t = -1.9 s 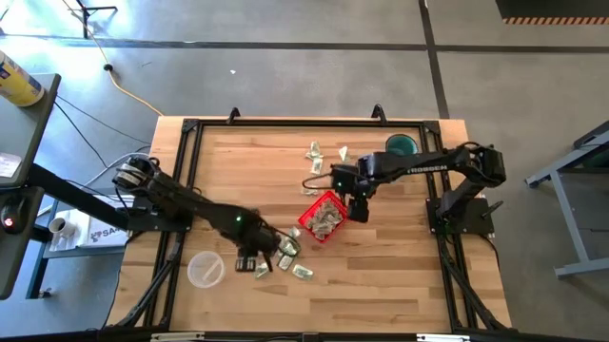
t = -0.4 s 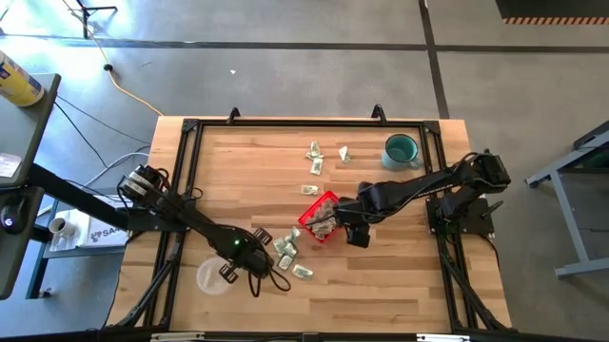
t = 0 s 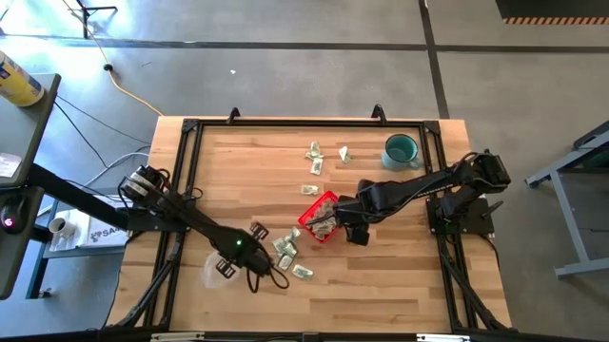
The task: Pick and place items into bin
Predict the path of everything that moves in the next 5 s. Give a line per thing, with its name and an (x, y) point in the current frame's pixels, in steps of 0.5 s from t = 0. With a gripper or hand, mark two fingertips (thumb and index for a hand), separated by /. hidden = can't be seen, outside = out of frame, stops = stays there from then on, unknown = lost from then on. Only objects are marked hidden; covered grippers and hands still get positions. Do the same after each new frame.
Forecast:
clear plastic cup: (221, 272) (223, 275) (214, 275) (206, 269) (200, 265) stops
robot's left gripper: (248, 249)/(248, 250) (243, 242)/(243, 242) (227, 247)/(227, 247) (231, 241)/(231, 241) (289, 226)/(289, 226) (319, 211)/(319, 217) (271, 235)/(271, 246) (261, 255)/(265, 269) (259, 257)/(264, 269) (263, 256)/(263, 257) (312, 226)/(312, 227)
robot's right gripper: (354, 220)/(357, 210) (355, 216)/(357, 206) (354, 210)/(356, 201) (351, 208)/(354, 198) (369, 218)/(374, 208) (386, 222)/(392, 213) (383, 225)/(388, 216) (368, 231)/(374, 218) (372, 231)/(378, 215) (373, 218)/(382, 204) (387, 200)/(398, 187)

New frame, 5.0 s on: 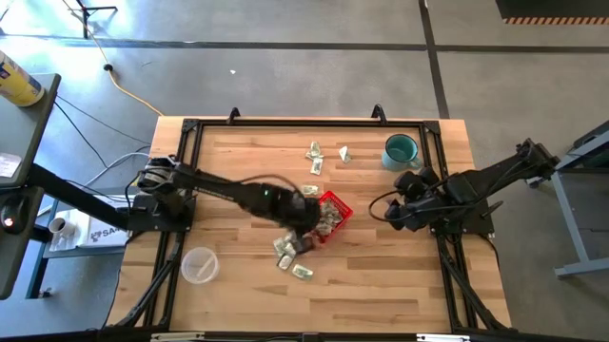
folded white packet: (344, 153) (344, 153) (344, 153) hidden (344, 153) (344, 153) hidden hidden hidden (327, 209) (327, 209)
robot's left gripper: (312, 226)/(312, 227) (330, 210)/(333, 216) (287, 218)/(293, 232) (270, 223)/(279, 233) (269, 224)/(278, 233) (263, 221)/(272, 230) (263, 220)/(271, 229) (261, 218)/(270, 228) (270, 242)/(276, 252) (274, 243)/(274, 256) (282, 239)/(278, 251)
robot's right gripper: (387, 200)/(398, 187) (387, 200)/(398, 187) (367, 195)/(379, 184) (348, 159)/(360, 152) (341, 152)/(352, 145) (343, 158)/(350, 152) (348, 161)/(348, 161) (335, 197)/(335, 197) (330, 206)/(332, 194) (345, 217)/(346, 198) (349, 220)/(354, 202)

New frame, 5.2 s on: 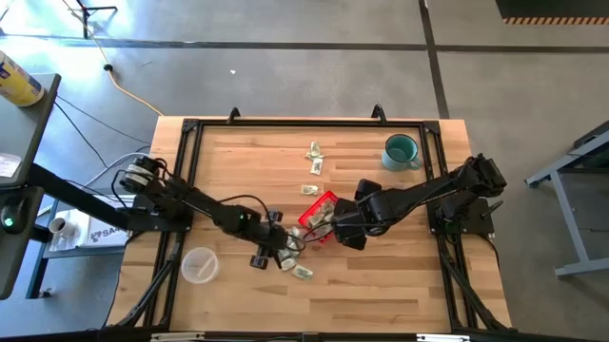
small white packet: (317, 166) (317, 166) (317, 166) (317, 166) (317, 166) (317, 166) hidden hidden hidden hidden (329, 209)
robot's left gripper: (281, 241)/(278, 252) (272, 244)/(272, 245) (304, 215)/(304, 215) (309, 221)/(312, 230) (272, 255)/(274, 268) (261, 268)/(268, 279) (253, 263)/(261, 273) (247, 257)/(255, 267) (246, 252)/(254, 262) (262, 251)/(268, 262) (279, 250)/(285, 261)
robot's right gripper: (350, 220)/(356, 202) (359, 225)/(364, 207) (371, 214)/(380, 197) (370, 214)/(379, 197) (349, 212)/(352, 194) (323, 158)/(335, 150) (314, 162)/(327, 155) (313, 167)/(319, 163) (323, 173)/(323, 173) (333, 203)/(334, 201) (349, 203)/(353, 187)

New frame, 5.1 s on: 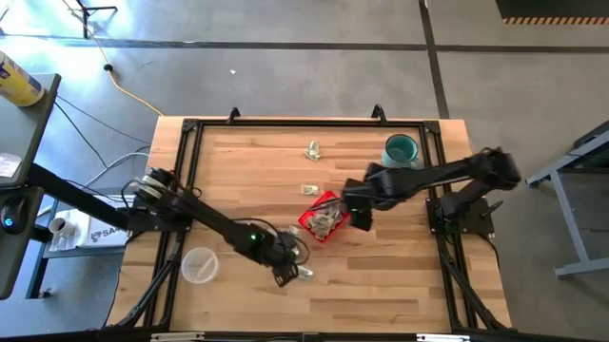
robot's left gripper: (281, 257)/(287, 268) (285, 260)/(290, 269) (281, 251)/(281, 252) (320, 218)/(322, 220) (294, 228)/(302, 240) (269, 225)/(278, 233) (294, 178)/(301, 183) (308, 147)/(315, 150) (306, 143)/(314, 145) (308, 145)/(315, 148) (310, 145)/(310, 145)
robot's right gripper: (356, 205)/(362, 188) (376, 215)/(384, 200) (372, 213)/(380, 198) (368, 208)/(377, 193) (355, 190)/(367, 179) (326, 162)/(338, 157) (349, 181)/(361, 171) (353, 191)/(366, 182) stops

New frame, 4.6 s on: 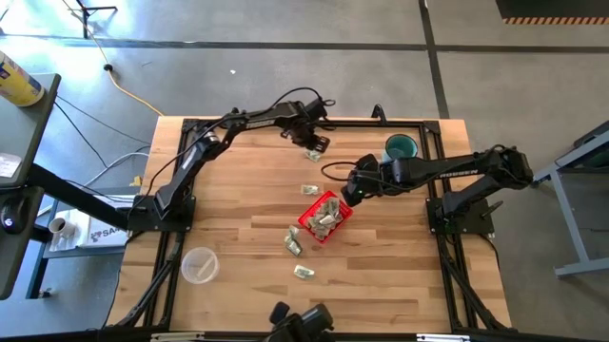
small white packet: (313, 155) (313, 155) (313, 155) (313, 155) (313, 155) (313, 155) (311, 156) (306, 157) (300, 158) (292, 160) (282, 164)
robot's left gripper: (308, 146)/(313, 148) (310, 146)/(310, 146) (305, 137)/(316, 144) (307, 140)/(313, 143) (312, 144)/(316, 146) (315, 143)/(321, 146) (318, 145)/(320, 146) (308, 148)/(315, 153) (304, 149)/(311, 154) (280, 157)/(285, 161) (326, 141)/(330, 146)

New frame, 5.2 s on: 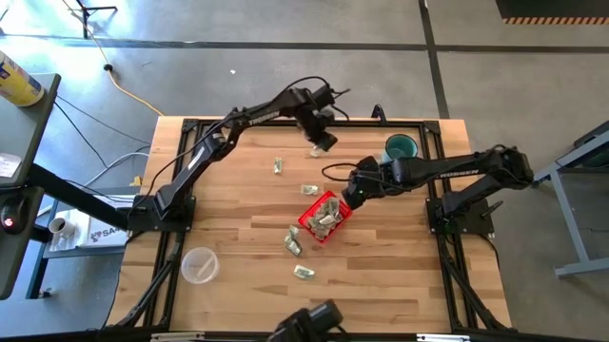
operator's hand: outside outside outside outside (329, 340)/(341, 332) (340, 340)/(354, 330) outside (330, 340)/(342, 332) (332, 340)/(343, 332) (336, 340)/(345, 333) (341, 340)/(353, 330)
robot's left gripper: (323, 146)/(328, 150) (303, 140)/(304, 143) (268, 113)/(269, 115) (268, 112)/(269, 113) (270, 119)/(271, 120) (268, 115)/(269, 116) stops
robot's right gripper: (354, 191)/(369, 184) (329, 168)/(341, 163) (313, 149)/(321, 145) (316, 146)/(317, 146) (316, 145)/(316, 145) (330, 147)/(331, 147) (317, 152)/(317, 152) (316, 146)/(316, 146) (328, 147)/(328, 147) (322, 147)/(322, 147) (326, 152)/(326, 152)

